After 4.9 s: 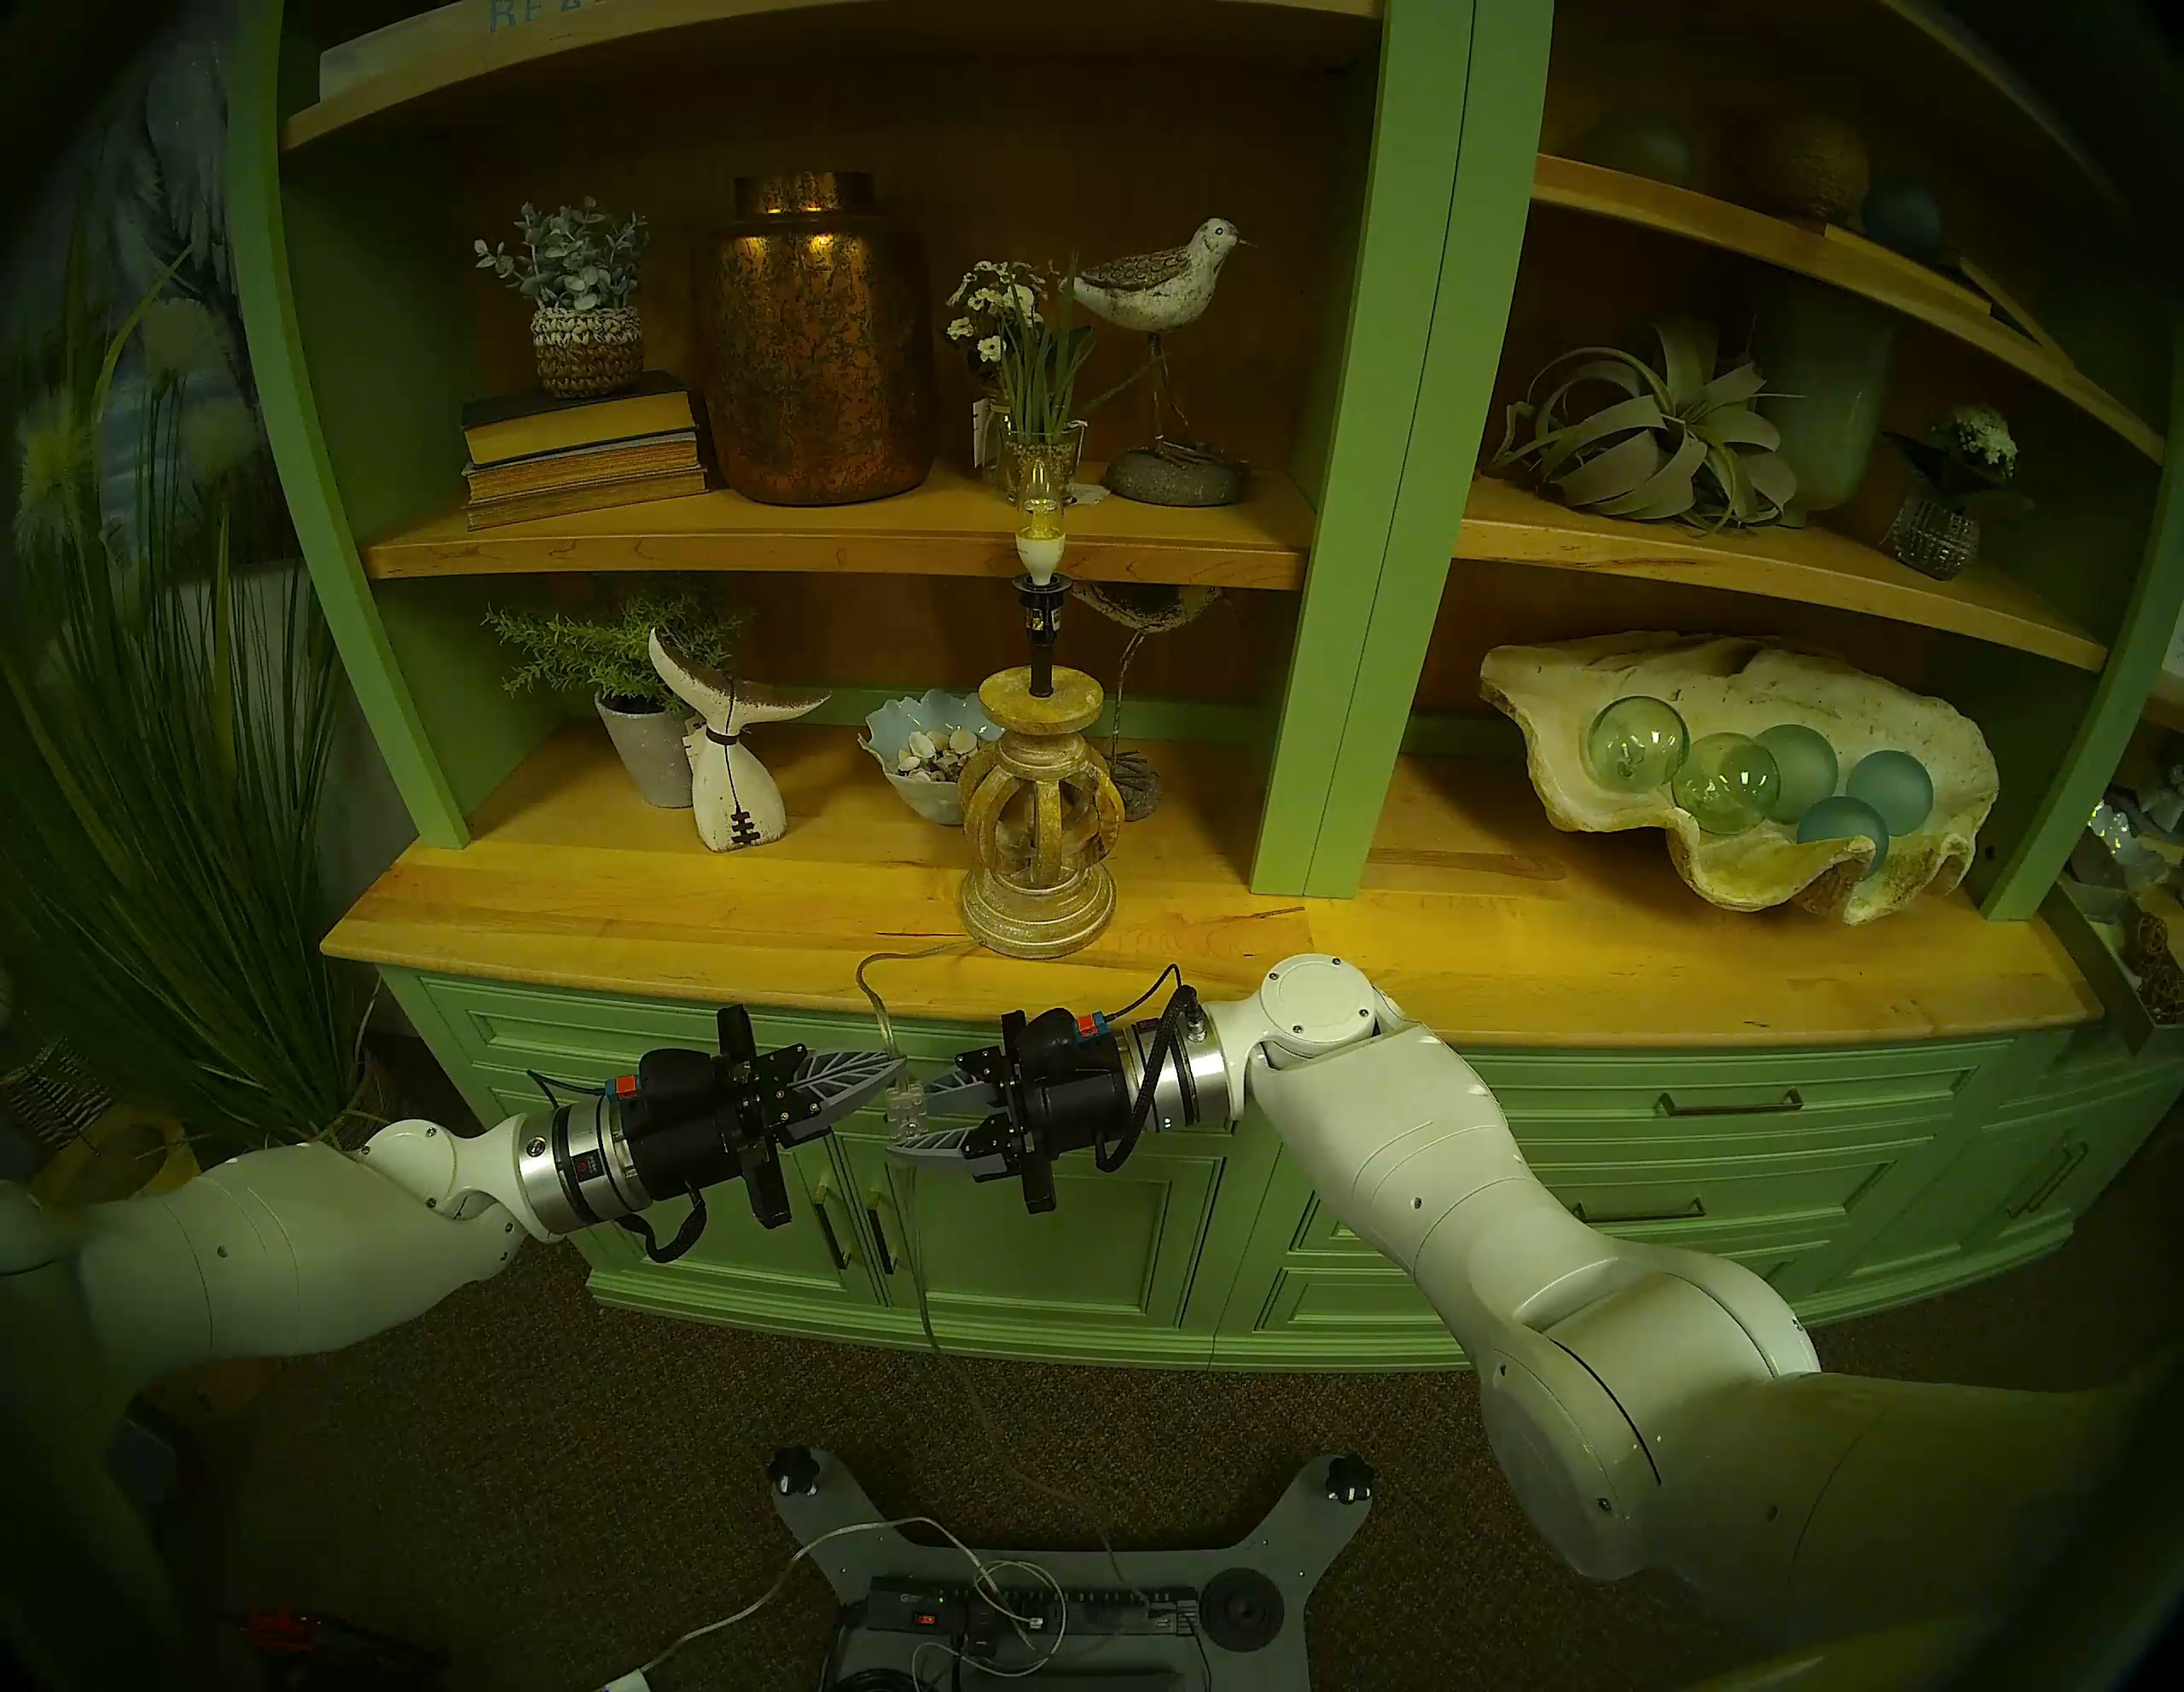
robot's right gripper: [946, 1110]/[949, 1149] [925, 1095]/[929, 1151] [924, 1097]/[926, 1126] [945, 1070]/[947, 1151] [1082, 987]/[1076, 1070] [1217, 983]/[1200, 1059] [1300, 970]/[1263, 1040] [1302, 910]/[1241, 976] [1274, 917]/[1194, 982] [1302, 1004]/[1217, 1077] [1317, 1064]/[1229, 1139]

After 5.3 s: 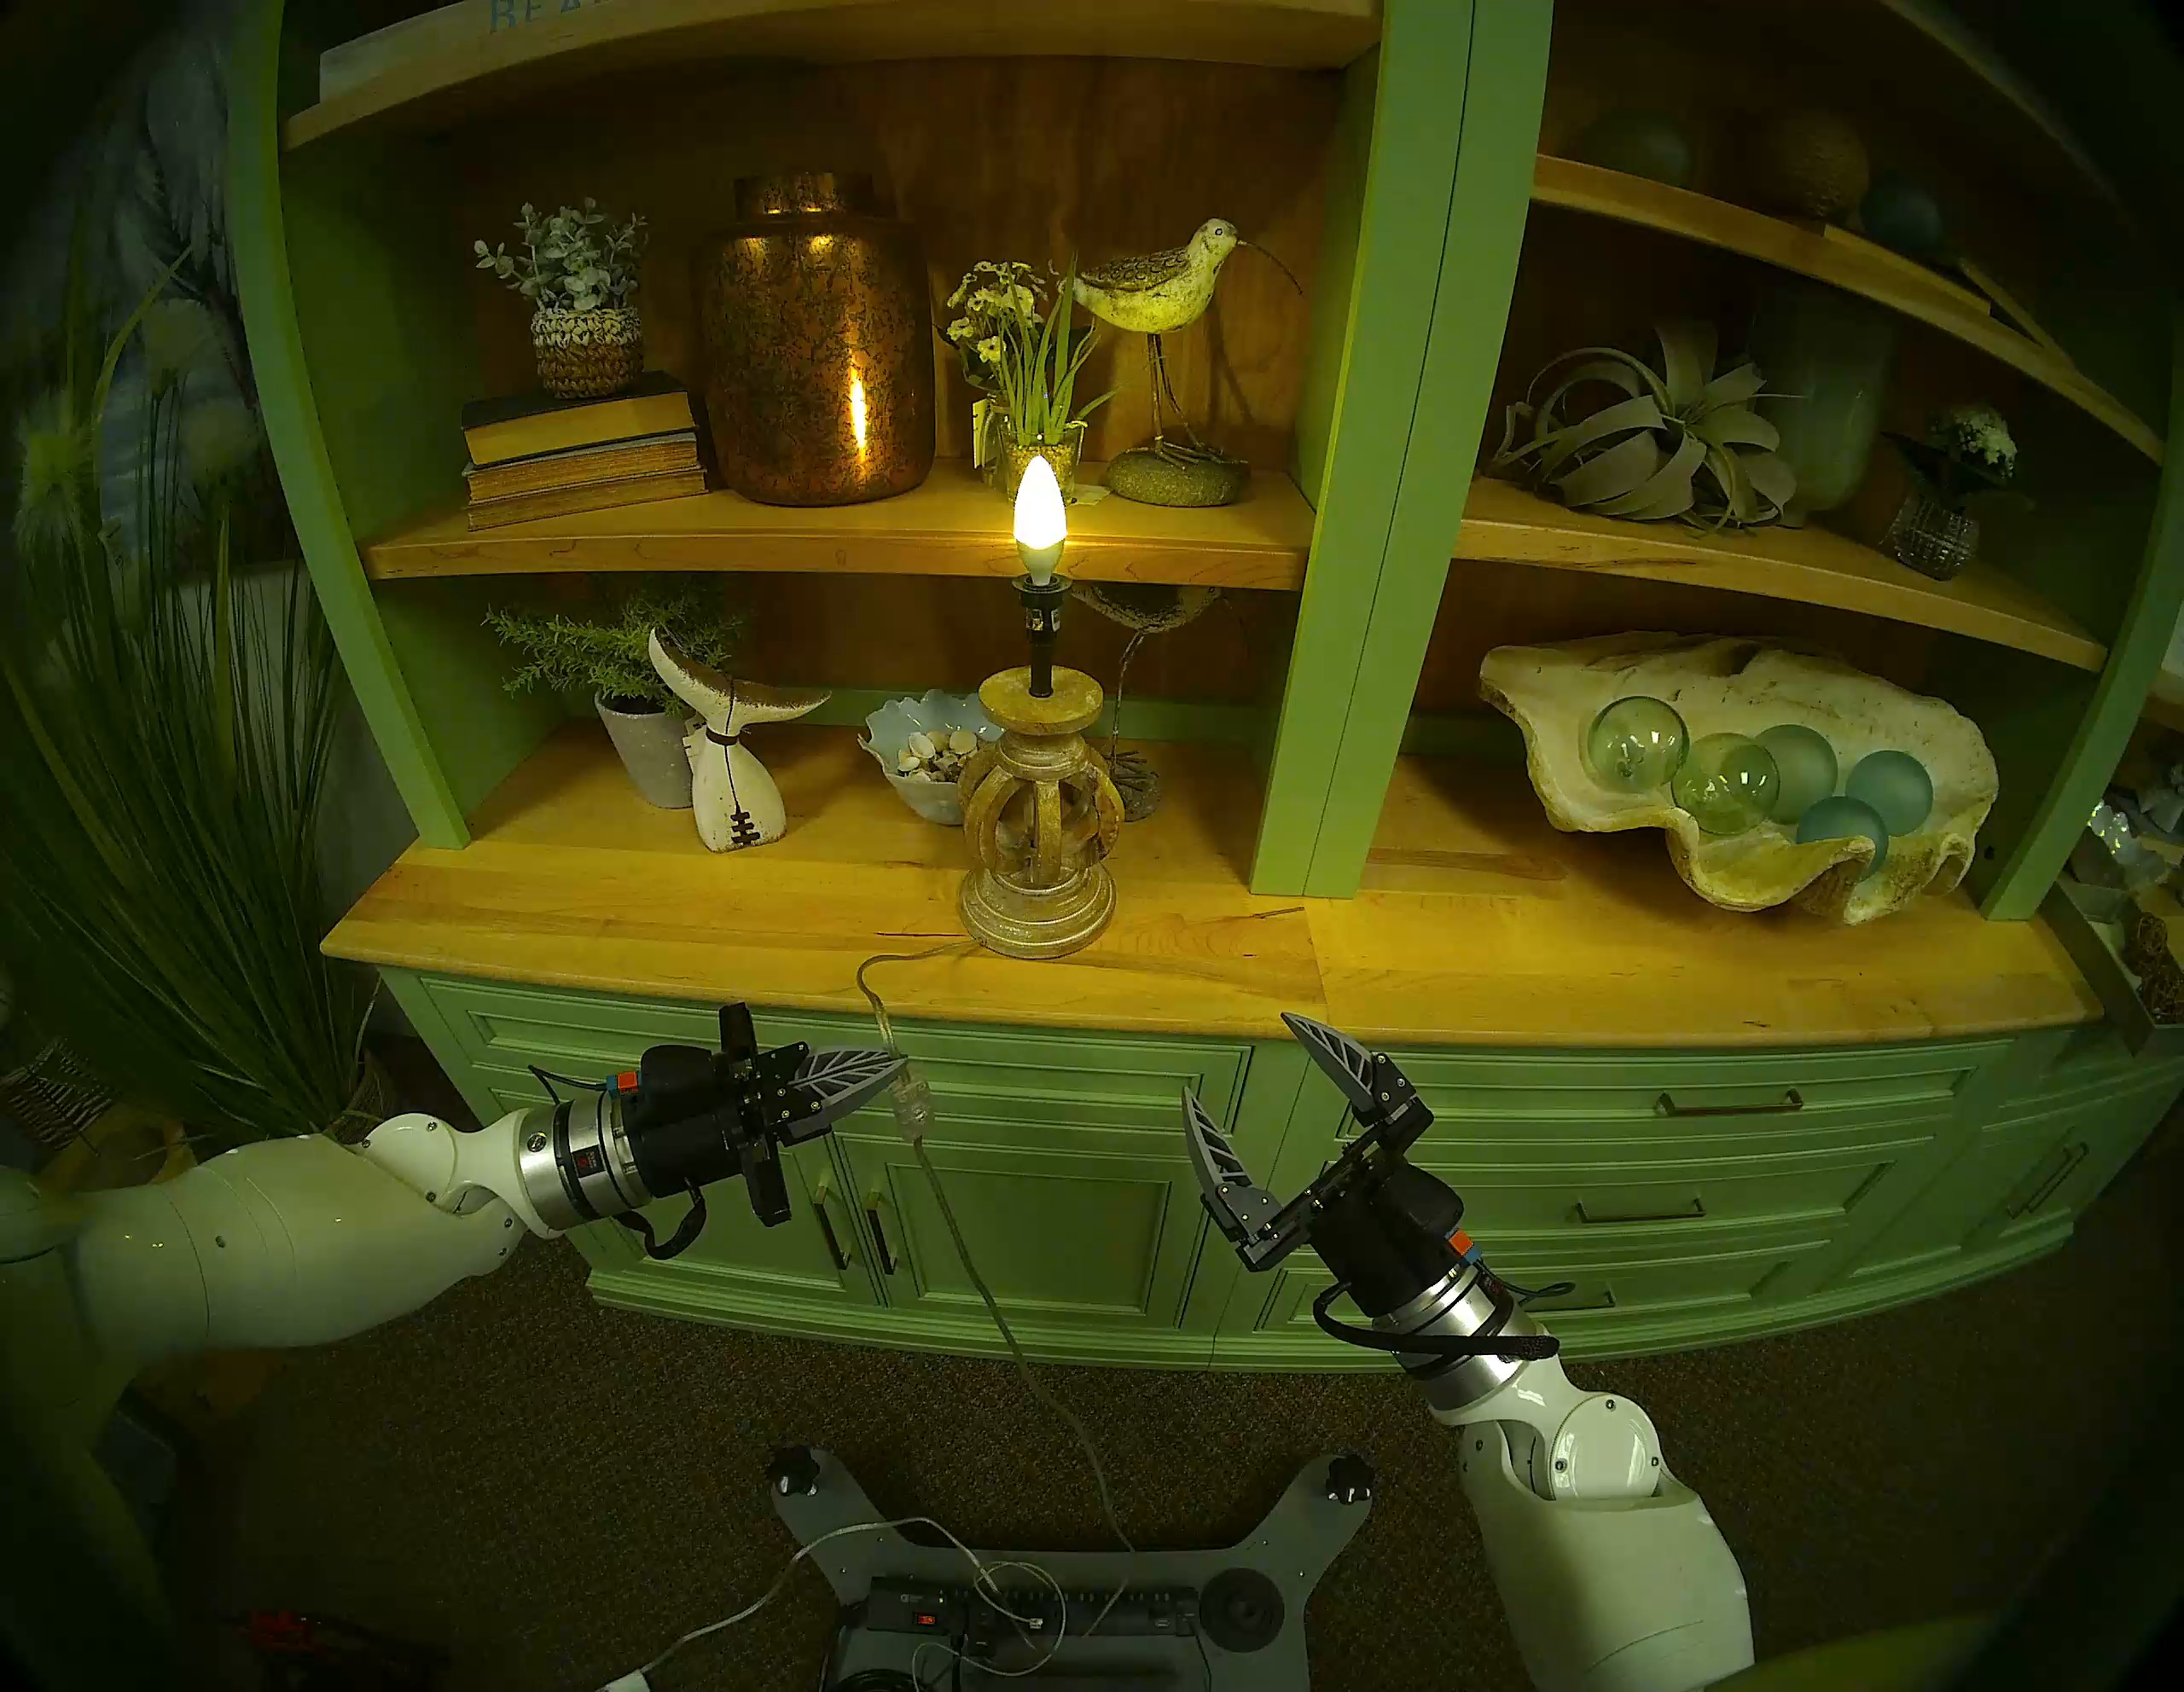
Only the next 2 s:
lamp cable with inline switch: [949, 1214] [1020, 1269] [959, 1286] [986, 1286] [993, 1283]
robot's left gripper: [841, 1070]/[842, 1074] [778, 1075]/[801, 1182] [640, 1241]/[662, 1345] [585, 1139]/[621, 1231] [576, 1161]/[615, 1250]

